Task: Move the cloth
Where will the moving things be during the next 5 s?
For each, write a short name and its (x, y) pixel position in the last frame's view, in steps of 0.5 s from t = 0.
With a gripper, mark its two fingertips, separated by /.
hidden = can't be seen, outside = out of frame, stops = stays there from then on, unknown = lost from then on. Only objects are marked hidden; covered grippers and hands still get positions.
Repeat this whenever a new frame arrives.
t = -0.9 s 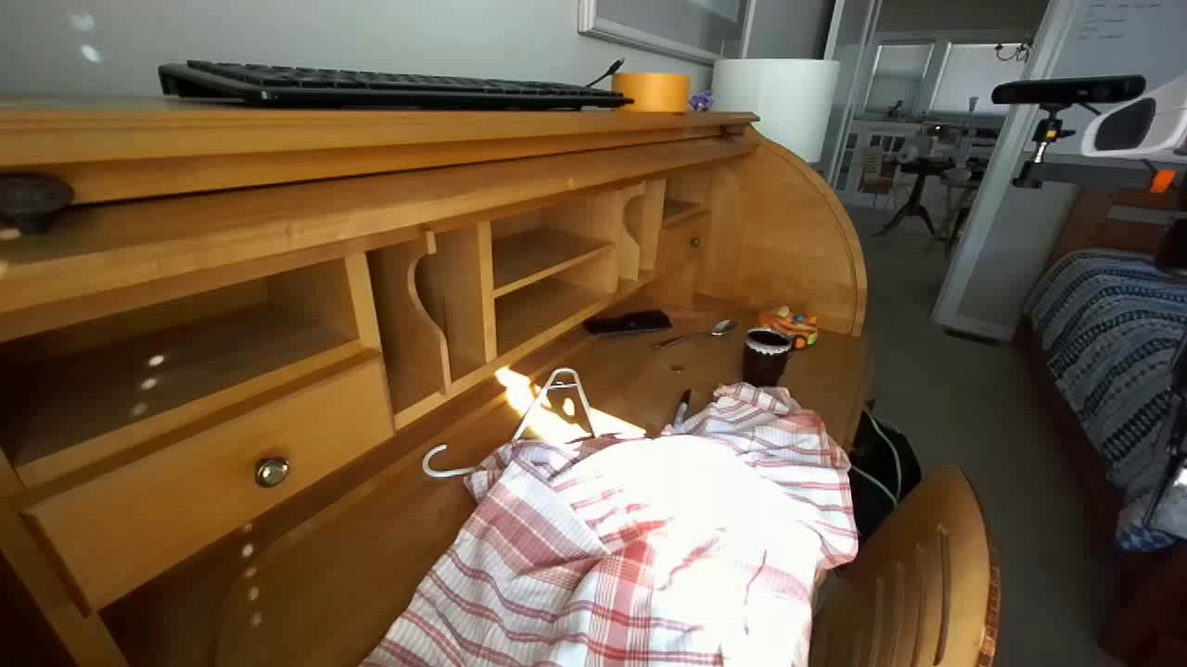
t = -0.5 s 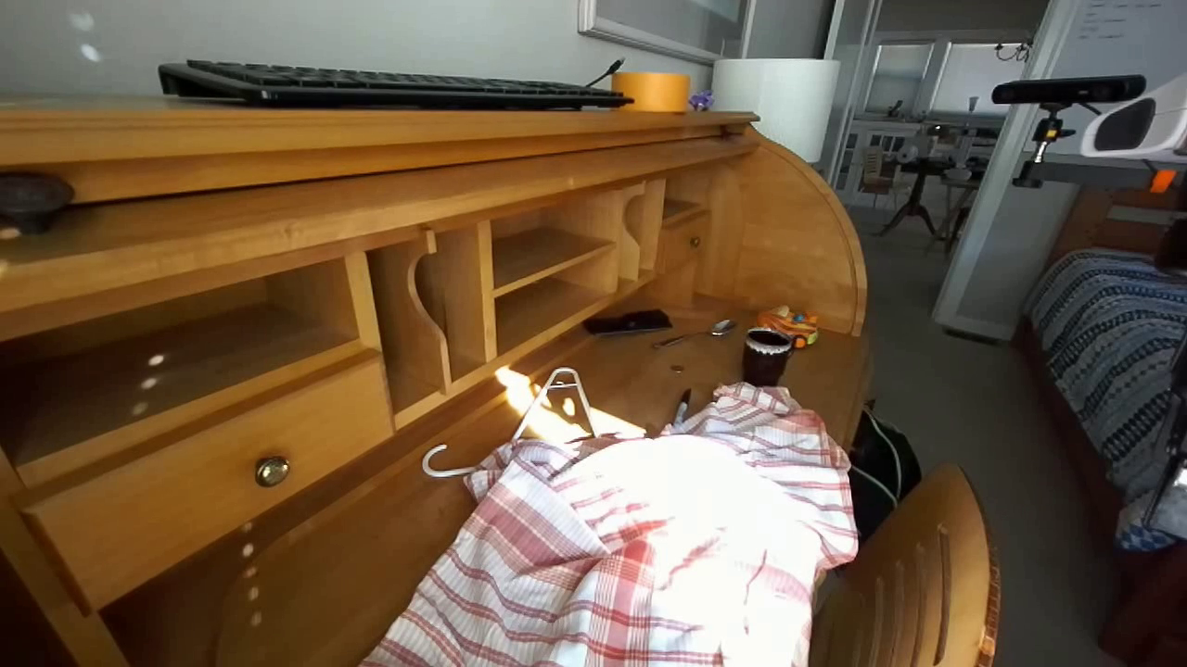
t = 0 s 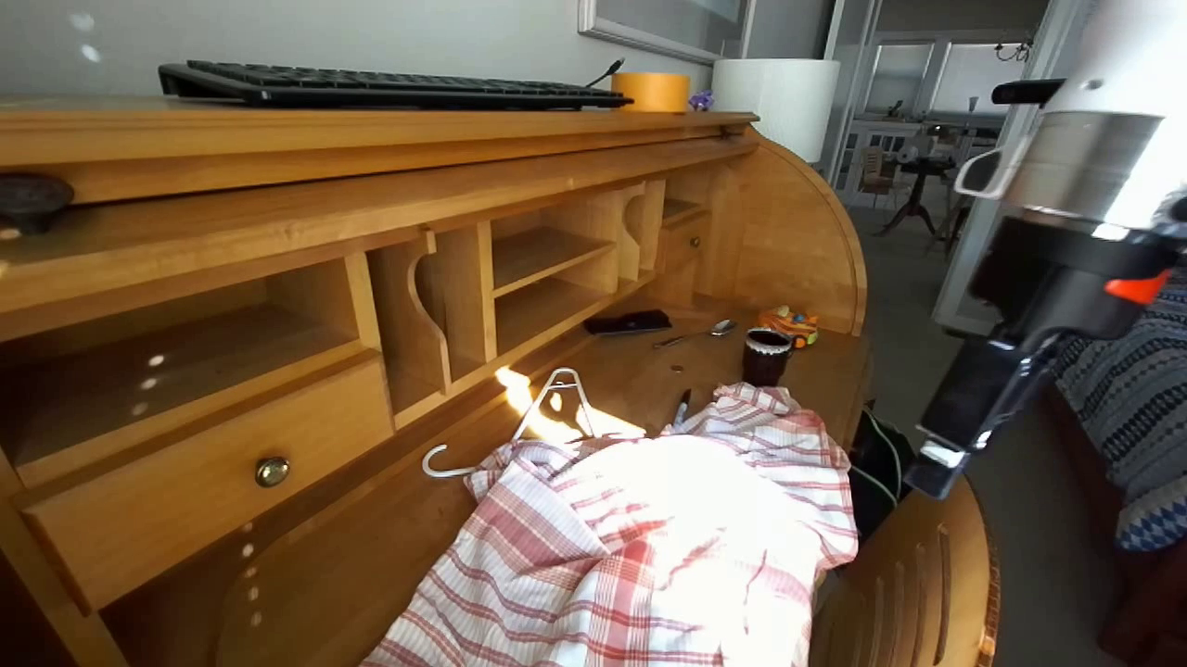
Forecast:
red and white plaid cloth: (645, 548) (645, 548) (645, 548) (645, 548) (633, 556) (627, 561) (630, 558) (635, 551) (648, 530) (641, 515) (628, 512)
gripper: (961, 448)/(921, 487) (807, 469)/(759, 504) (722, 493)/(676, 527) (708, 500)/(663, 533) (650, 522)/(626, 538) (636, 543)/(634, 547) (637, 499)/(637, 502) (642, 467)/(644, 471) (659, 366)/(663, 369) (639, 332)/(644, 335) (601, 307)/(606, 310)

